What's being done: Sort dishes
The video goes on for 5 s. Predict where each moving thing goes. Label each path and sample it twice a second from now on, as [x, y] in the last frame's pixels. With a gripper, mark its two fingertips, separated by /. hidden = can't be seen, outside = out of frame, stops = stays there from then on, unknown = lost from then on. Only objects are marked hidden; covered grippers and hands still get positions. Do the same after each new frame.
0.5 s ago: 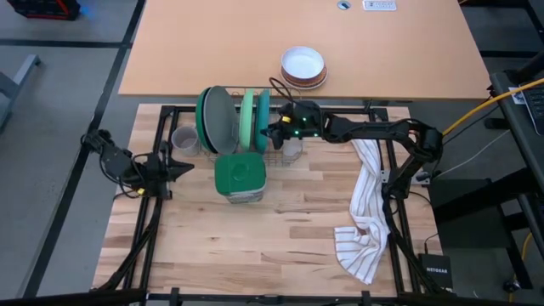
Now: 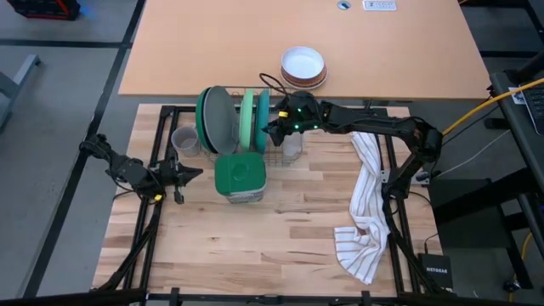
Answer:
teal plate: [262, 122] [270, 124] [278, 127] stops
robot's right gripper: [263, 130]/[266, 126] [285, 125]/[289, 121] [310, 139]/[315, 134] [319, 157]/[323, 153] [320, 167]/[323, 163] [320, 170]/[322, 166] [322, 171]/[324, 167] [323, 168]/[325, 163] [330, 167]/[331, 162] [335, 174]/[335, 169] [335, 175]/[335, 169]

